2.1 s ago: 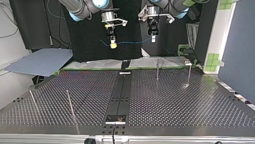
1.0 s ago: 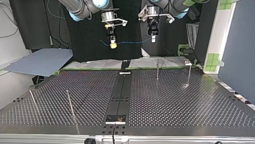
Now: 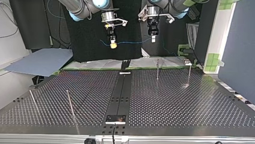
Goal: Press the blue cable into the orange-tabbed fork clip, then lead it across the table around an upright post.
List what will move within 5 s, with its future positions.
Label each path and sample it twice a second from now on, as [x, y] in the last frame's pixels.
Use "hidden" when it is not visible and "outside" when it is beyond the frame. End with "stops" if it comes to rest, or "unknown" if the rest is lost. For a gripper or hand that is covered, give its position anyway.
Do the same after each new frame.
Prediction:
blue cable: [144, 41] [144, 41] [144, 41] [144, 41] [145, 41] [145, 41] [146, 40] [146, 40] [147, 43] [147, 46] [147, 49]
robot's left gripper: [154, 42] [154, 42] [154, 42] [154, 42] [154, 42] [153, 42] [154, 41] [153, 41] [154, 44] [159, 48] [160, 48]
robot's right gripper: [114, 46] [114, 46] [114, 46] [114, 46] [114, 46] [117, 42] [117, 41] [117, 41] [120, 44] [117, 56] [118, 56]

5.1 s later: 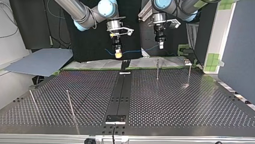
blue cable: [147, 50] [147, 52] [147, 55] [146, 57] [146, 59] stops
robot's left gripper: [162, 48] [167, 51] [169, 55] [165, 55] [164, 59] [165, 57] [164, 60] [167, 64] [167, 64] [169, 70] [171, 70]
robot's right gripper: [119, 55] [120, 54] [118, 59] [116, 59] [117, 60] [118, 58] [116, 59] [114, 59] [114, 59] [113, 61] [112, 66]

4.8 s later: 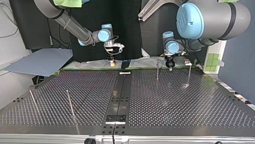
blue cable: [145, 59] [145, 61] [144, 63] [144, 65] [145, 66] stops
robot's left gripper: [171, 70] [171, 71] [170, 72] [169, 70] [167, 62] [165, 58] [165, 56] [162, 57] [162, 58] [161, 57] [161, 56]
robot's right gripper: [113, 64] [109, 68] [108, 69] [109, 69] stops

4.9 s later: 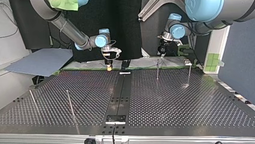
robot's left gripper: [161, 56] [158, 55] [153, 57] [151, 65] [151, 68] [150, 69] [150, 70] [150, 70] [150, 70] [150, 70] [147, 70]

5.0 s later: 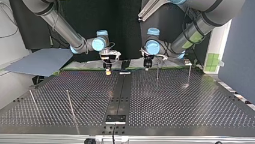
blue cable: [144, 69] [141, 74] [140, 83] [137, 89] [133, 94] [128, 99] [123, 104] [117, 107] [111, 109] [105, 107] [102, 103]
robot's left gripper: [147, 70] [146, 77] [146, 85] [145, 91] [142, 97] [136, 105] [131, 109] [123, 111] [113, 115] [104, 112] [98, 109]
robot's right gripper: [109, 72] [107, 78] [103, 86] [96, 95] [84, 103] [75, 105] [62, 107] [51, 107] [40, 107] [33, 105] [30, 102]

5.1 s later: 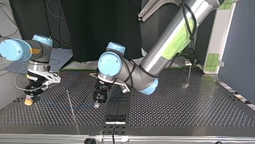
blue cable: [102, 102] [106, 97] [108, 95] [109, 93] [109, 91] [109, 91] [107, 91] [106, 91] [105, 91] stops
robot's left gripper: [97, 107] [97, 103] [99, 102] [100, 100] [102, 100] [103, 100] [105, 100] [107, 100] stops
robot's right gripper: [32, 100] [43, 93] [56, 86] [59, 84] [61, 82] [65, 78] [68, 75] [69, 71] [70, 66] [68, 63] [65, 62]

